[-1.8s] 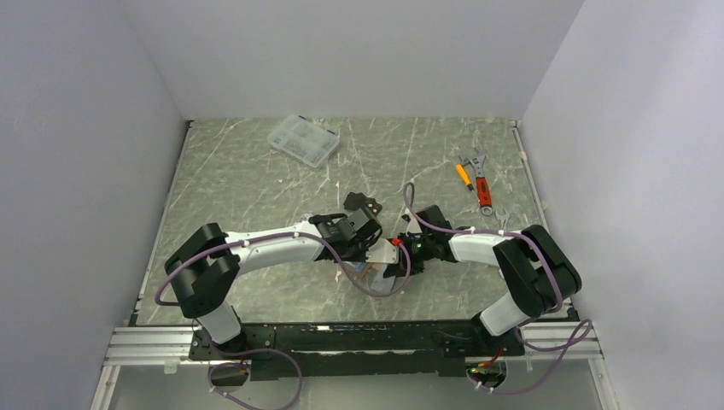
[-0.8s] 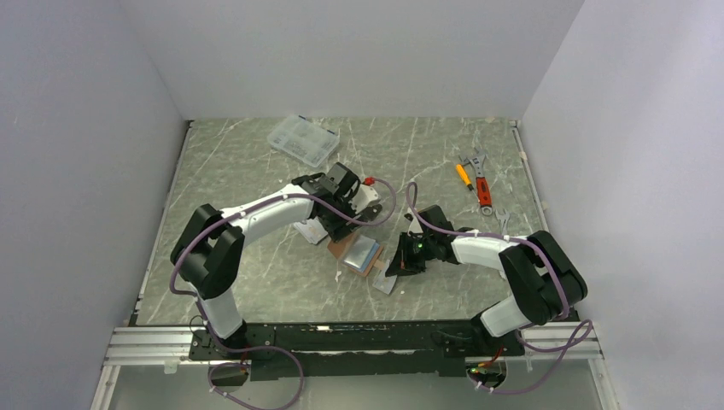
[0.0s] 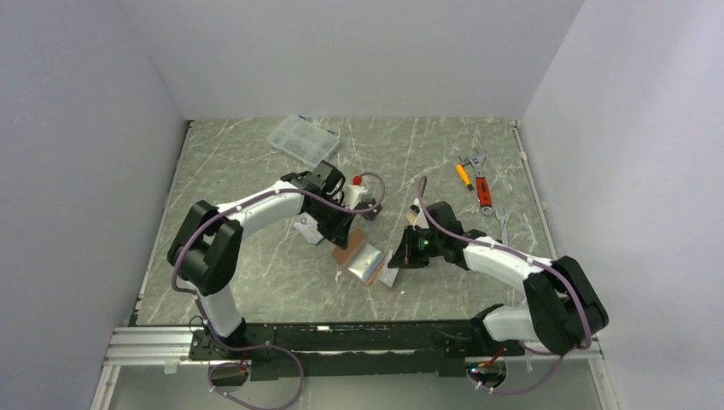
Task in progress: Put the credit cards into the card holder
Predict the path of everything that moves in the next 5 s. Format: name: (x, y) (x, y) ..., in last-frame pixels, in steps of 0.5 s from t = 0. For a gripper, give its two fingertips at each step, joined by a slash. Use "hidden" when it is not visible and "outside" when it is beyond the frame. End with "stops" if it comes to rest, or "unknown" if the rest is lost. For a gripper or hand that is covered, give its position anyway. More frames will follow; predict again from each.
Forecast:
brown card holder with blue sleeves: (360, 257) (360, 262) (361, 267) stops
silver credit card: (389, 273) (387, 272) (386, 272) (386, 274) (381, 271) (373, 269) (360, 267) (358, 267) (367, 272) (377, 277) (383, 284)
robot's left gripper: (347, 248)/(347, 248) (346, 258)/(346, 258) stops
robot's right gripper: (389, 265)/(390, 265) (384, 263)/(384, 263) (385, 266)/(386, 266) (386, 269)/(386, 269) (382, 266)/(382, 266) (370, 268)/(370, 268) (361, 261)/(361, 261) (360, 263)/(360, 263) (357, 262)/(357, 263) (372, 269)/(373, 269) (382, 277)/(382, 277)

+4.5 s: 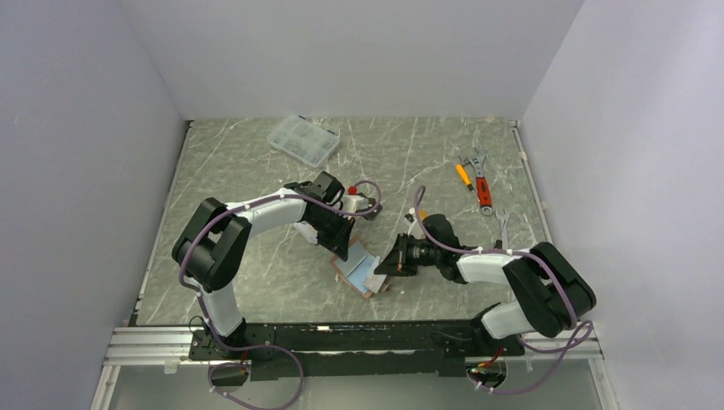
silver credit card: (378, 277) (383, 284) (384, 282) (385, 281) (384, 281) (386, 284) (383, 281) (380, 278) (375, 268) (364, 268) (358, 269)
robot's right gripper: (375, 271)/(375, 271) (382, 277)/(382, 277) (382, 274)/(382, 274) (384, 274)/(385, 274) (383, 273)/(383, 273) (385, 276)/(385, 276) (385, 278)/(385, 278) (380, 270)/(380, 270) (375, 261)/(375, 261) (362, 264)/(362, 264) (357, 265)/(358, 266)

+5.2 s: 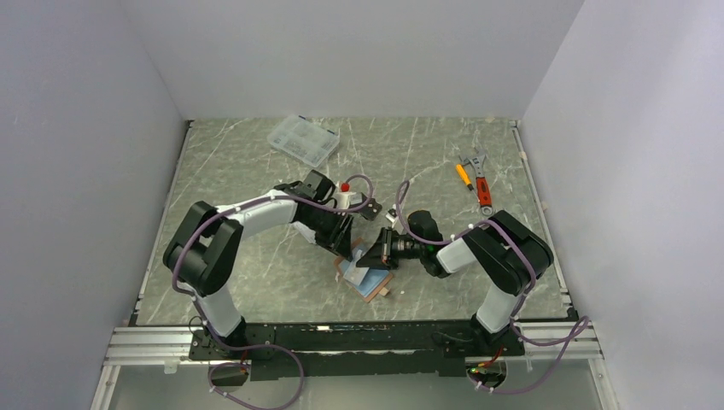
brown card holder with blue sleeves: (364, 271) (361, 268) (355, 265) (352, 258) (350, 265) stops
robot's left gripper: (346, 257)/(352, 259) (347, 255)/(347, 255) (341, 252)/(341, 252) (336, 250)/(336, 250) (332, 256)/(332, 256) stops

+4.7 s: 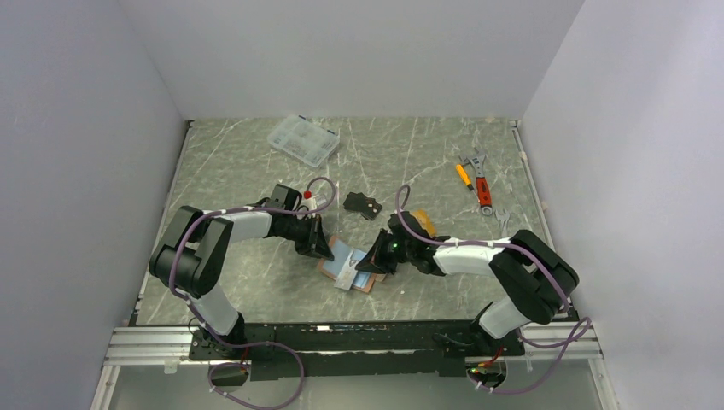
robot's right gripper: (357, 267)/(357, 267) (365, 253)/(365, 253) (364, 265)/(365, 265) (368, 260)/(368, 260) (363, 263)/(363, 263) (360, 263)/(360, 263) (357, 260)/(357, 261) (352, 259)/(352, 259) (346, 257)/(350, 260) (353, 260)/(361, 264) (354, 264)/(355, 264)

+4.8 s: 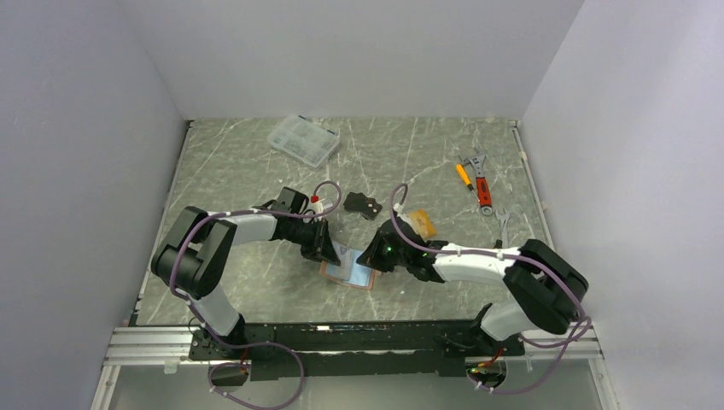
robot's left gripper: (339, 263)/(340, 263) (332, 254)/(337, 253) (326, 259)/(330, 259) (326, 261)/(330, 261) (325, 264)/(331, 264) (326, 264)/(331, 264) (326, 263)/(331, 263) (324, 263)/(333, 263) (318, 262)/(323, 263) (323, 268)/(327, 269) (325, 267)/(329, 267)
robot's right gripper: (358, 260)/(359, 260) (358, 267)/(358, 267) (368, 267)/(368, 267) (348, 264)/(351, 265) (336, 264)/(340, 265) (342, 265)/(343, 266) (346, 267)/(347, 268) (341, 270)/(342, 270) stops

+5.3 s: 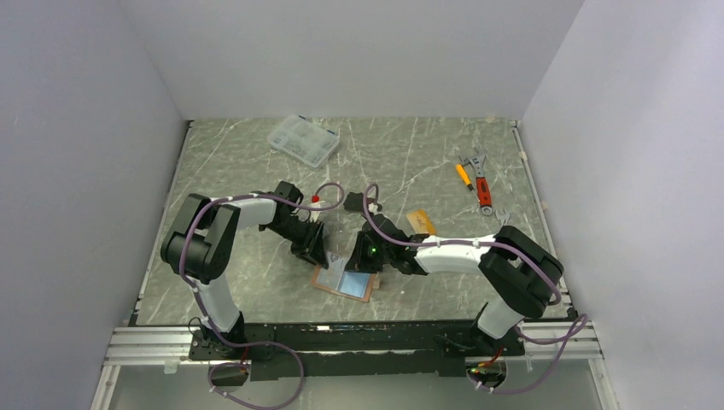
brown card holder with blue sleeves: (344, 277) (344, 277) (343, 279) (342, 277) (344, 275) (357, 273) (367, 273) stops
silver credit card: (330, 273) (330, 273) (329, 274) (329, 273) (332, 272) (346, 269) stops
robot's left gripper: (325, 266)/(328, 266) (325, 266)/(329, 266) (323, 265)/(327, 265) (324, 267)/(328, 267) (319, 257)/(333, 256) (319, 251)/(332, 255) (318, 225)/(327, 243) (297, 221)/(308, 246) (294, 215)/(307, 240) (313, 254)/(311, 277) (333, 265)/(328, 273)
robot's right gripper: (345, 268)/(347, 269) (338, 267)/(344, 268) (333, 270)/(340, 271) (326, 269)/(333, 270) (338, 273)/(345, 274) (363, 268)/(367, 269) (357, 262)/(361, 262) (347, 268)/(350, 268) (355, 269)/(359, 270) stops

